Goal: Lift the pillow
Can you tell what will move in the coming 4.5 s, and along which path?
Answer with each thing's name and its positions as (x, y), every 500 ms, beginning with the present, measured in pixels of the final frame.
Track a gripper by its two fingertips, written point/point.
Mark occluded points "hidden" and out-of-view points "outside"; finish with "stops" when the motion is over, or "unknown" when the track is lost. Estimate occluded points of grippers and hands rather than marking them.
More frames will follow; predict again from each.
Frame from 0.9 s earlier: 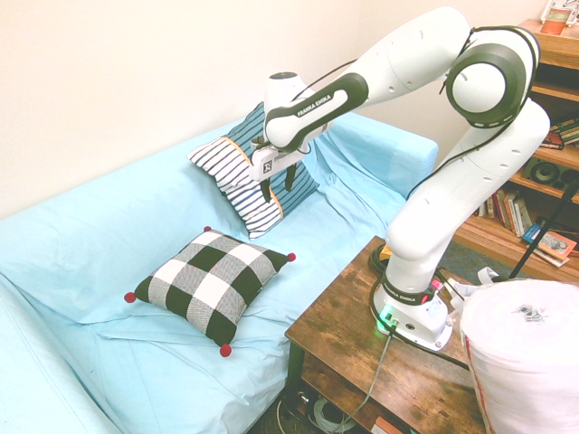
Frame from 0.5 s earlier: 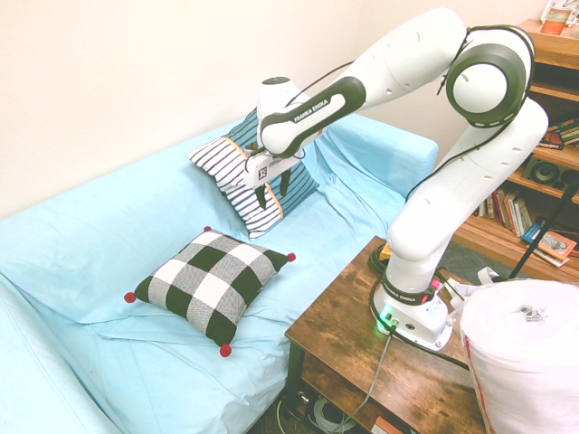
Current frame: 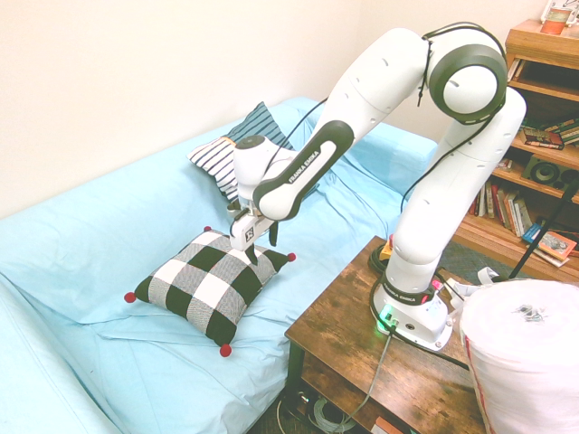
black and white checkered pillow: (211, 283) (211, 283) (211, 283) (205, 281) (189, 269) (170, 257) (151, 247) (142, 241) (144, 240) (150, 241)
robot gripper: (255, 264)/(273, 245) (262, 310)/(278, 290) (256, 316)/(272, 296) (246, 313)/(263, 294) (217, 287)/(236, 269) (181, 257)/(201, 242) (148, 233)/(169, 221) (130, 223)/(152, 212) (134, 212)/(157, 200) (163, 202)/(185, 190)

